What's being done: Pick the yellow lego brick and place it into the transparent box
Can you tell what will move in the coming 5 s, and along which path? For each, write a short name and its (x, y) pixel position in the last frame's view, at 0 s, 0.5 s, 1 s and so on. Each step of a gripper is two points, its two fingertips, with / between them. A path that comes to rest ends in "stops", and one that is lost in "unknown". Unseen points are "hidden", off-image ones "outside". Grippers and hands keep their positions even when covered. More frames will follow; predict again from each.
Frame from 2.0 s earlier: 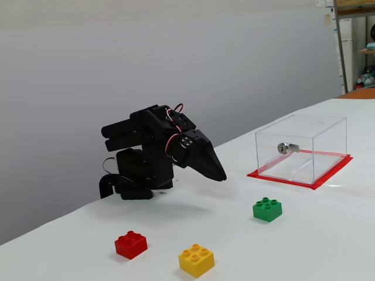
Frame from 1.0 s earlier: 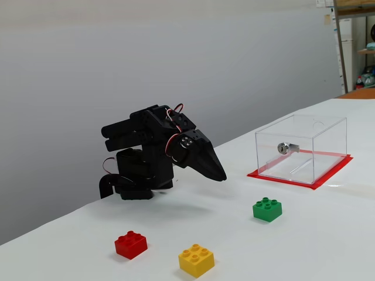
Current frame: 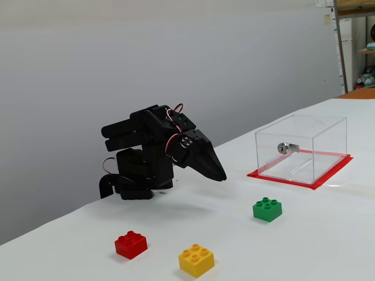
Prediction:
gripper: (220, 190)/(220, 190) (220, 190)/(220, 190) (221, 188)/(220, 188) (218, 140)/(217, 140) (194, 151)/(193, 151) (174, 194)/(173, 194) (181, 196)/(180, 196) (205, 216)/(204, 217) (192, 230)/(191, 230) (183, 231)/(182, 231) (198, 217)/(160, 226)

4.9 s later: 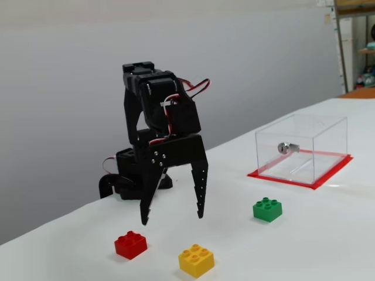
yellow lego brick: (196, 261) (196, 261) (196, 261) (196, 261) (196, 261) (196, 261) (196, 261) (196, 261) (196, 261) (196, 261) (205, 257)
gripper: (197, 221)/(160, 229) (192, 221)/(155, 230) (197, 232)/(168, 237) (200, 242)/(175, 245) (204, 264)/(178, 261) (202, 271)/(176, 266) (204, 277)/(177, 272) (204, 277)/(177, 272) (205, 277)/(178, 272) (207, 276)/(180, 272) (207, 277)/(195, 275)

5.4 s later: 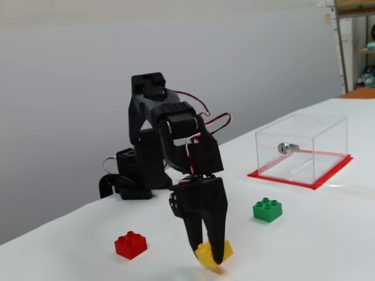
yellow lego brick: (214, 253) (241, 199) (268, 144) (295, 90) (293, 97) (290, 105) (287, 112) (290, 151) (318, 153) (323, 153) (323, 153)
gripper: (217, 270)/(204, 269) (271, 166)/(257, 173) (309, 98)/(298, 108) (307, 84)/(303, 92) (296, 87)/(296, 93) (288, 105)/(290, 109) (294, 108)/(295, 112) (295, 108)/(297, 116) (298, 105)/(301, 115) (301, 96)/(303, 104) (283, 77)/(283, 77)

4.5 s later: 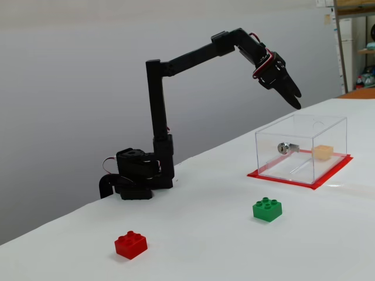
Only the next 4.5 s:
gripper: (301, 96)/(303, 104) (283, 77)/(283, 77) (233, 105)/(233, 105) (216, 144)/(216, 144) (215, 167)/(215, 167) (214, 183)/(214, 183) (214, 185)/(214, 185) (213, 190)/(213, 190) stops

